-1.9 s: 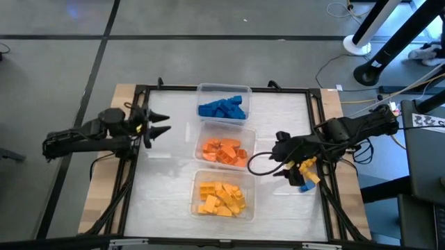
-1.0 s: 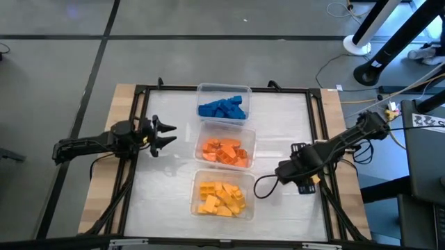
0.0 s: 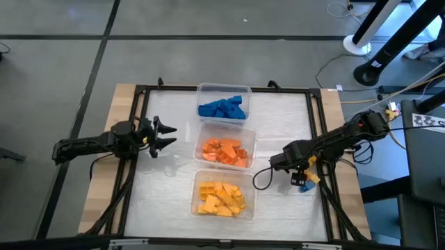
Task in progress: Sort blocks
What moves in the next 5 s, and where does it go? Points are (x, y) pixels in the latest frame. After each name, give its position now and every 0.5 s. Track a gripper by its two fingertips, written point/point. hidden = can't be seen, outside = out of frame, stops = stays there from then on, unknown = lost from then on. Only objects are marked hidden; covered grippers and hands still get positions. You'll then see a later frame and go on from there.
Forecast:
yellow block: (303, 169) (300, 169) (298, 169) (298, 169) (298, 169) hidden hidden (242, 174) (230, 187) (226, 184) (223, 182)
robot's left gripper: (177, 131)/(176, 139) (177, 131)/(176, 139) (177, 131)/(176, 139) (177, 131)/(176, 140) (177, 139)/(175, 148) stops
robot's right gripper: (302, 176)/(304, 164) (295, 178)/(299, 166) (291, 174)/(294, 163) (289, 175)/(293, 166) (290, 174)/(292, 169) (284, 180)/(285, 175) (263, 185)/(263, 179) (235, 181)/(235, 174) (230, 198)/(229, 192) (225, 191)/(225, 184) (223, 187)/(223, 180)

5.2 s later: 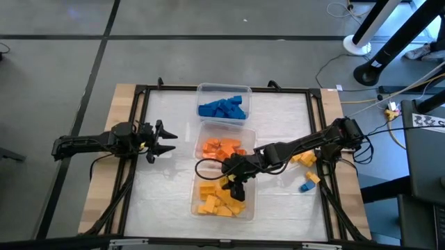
yellow block: (223, 182) (221, 183) (221, 183) (221, 183) (221, 183) (221, 183) (221, 183) (221, 183) (220, 183) (234, 186) (242, 187)
clear tub of yellow blocks: (223, 195) (223, 195) (223, 195) (223, 195) (223, 195) (223, 195) (223, 195) (223, 195) (223, 195) (239, 196) (248, 196)
robot's right gripper: (223, 189)/(223, 181) (224, 196)/(225, 181) (249, 177)/(254, 163) (287, 166)/(289, 150) (308, 165)/(301, 151) (304, 163)/(297, 151) (300, 164)/(294, 154) (299, 165)/(295, 158) (293, 165)/(290, 160) (278, 168)/(276, 161) (280, 169)/(278, 162)

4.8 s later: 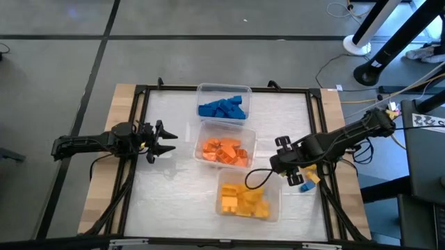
yellow block: (242, 187) (243, 186) (243, 186) (243, 186) (243, 186) (240, 187) (233, 187) (227, 187) stops
yellow block: hidden hidden (261, 181) (257, 184) (256, 186) (254, 187) (247, 187) (241, 187) stops
clear tub of yellow blocks: (248, 196) (248, 196) (248, 196) (248, 196) (248, 196) (244, 197) (237, 198) (230, 198) stops
robot's right gripper: (281, 167)/(279, 160) (275, 170)/(273, 163) (259, 184)/(257, 177) (256, 198)/(255, 186) (281, 189)/(279, 176) (286, 187)/(286, 173) (264, 190)/(265, 177) (292, 172)/(300, 162) (296, 168)/(308, 163) (302, 168)/(313, 164) (301, 167)/(312, 163)

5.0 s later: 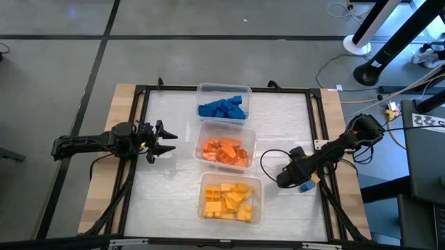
large yellow block: hidden (309, 165) hidden hidden hidden hidden (235, 186) (236, 189) (242, 195) (245, 202) (246, 203)
robot's right gripper: (301, 167)/(312, 163) (302, 164)/(313, 160) (308, 163)/(319, 160) (312, 161)/(315, 161) (303, 155)/(304, 154) (291, 155)/(291, 155) (249, 177)/(249, 176) (237, 192)/(237, 188) (241, 201)/(241, 193) (251, 200)/(252, 193) (291, 198)/(289, 190)

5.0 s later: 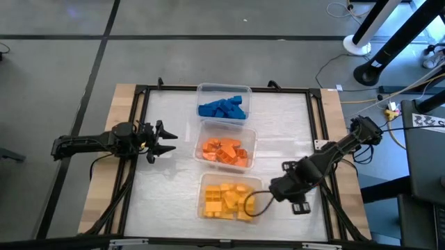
blue block: hidden hidden hidden hidden hidden hidden hidden hidden hidden (280, 181) (271, 142)
robot's right gripper: (291, 198)/(289, 190) (297, 195)/(295, 186) (307, 188)/(303, 177) (308, 192)/(303, 182) (311, 191)/(306, 181) (311, 194)/(307, 184) (309, 198)/(307, 192) (298, 208)/(296, 202) (295, 211)/(294, 205) (291, 204)/(289, 198) (265, 138)/(269, 132)

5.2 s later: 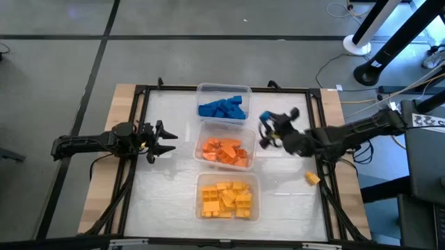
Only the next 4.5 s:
blue block: (265, 116) (243, 108) stops
robot's right gripper: (261, 119)/(267, 113) (234, 107)/(238, 101) (231, 100)/(236, 95) (234, 111)/(238, 99) (285, 143)/(285, 132) (311, 155)/(314, 146) (308, 160)/(313, 152) (307, 171)/(311, 161) (311, 178)/(317, 168) (312, 184)/(320, 175)

